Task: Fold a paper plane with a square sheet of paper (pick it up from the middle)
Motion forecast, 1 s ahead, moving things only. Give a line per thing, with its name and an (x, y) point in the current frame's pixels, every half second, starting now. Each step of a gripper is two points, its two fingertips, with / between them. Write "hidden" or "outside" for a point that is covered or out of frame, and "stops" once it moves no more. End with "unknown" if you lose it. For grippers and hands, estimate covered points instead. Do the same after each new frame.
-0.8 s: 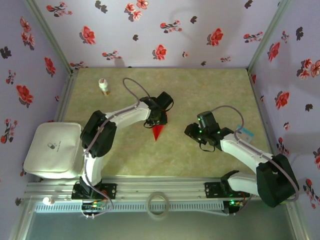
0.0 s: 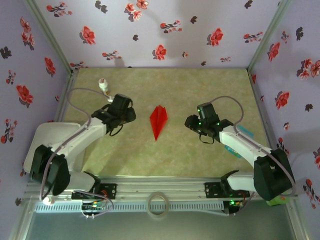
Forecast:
robot's left gripper: (123, 116)/(131, 113) (90, 113)/(107, 109) (84, 111)/(101, 109)
robot's right gripper: (188, 123)/(193, 125) (214, 110)/(231, 115) (212, 112)/(229, 114)

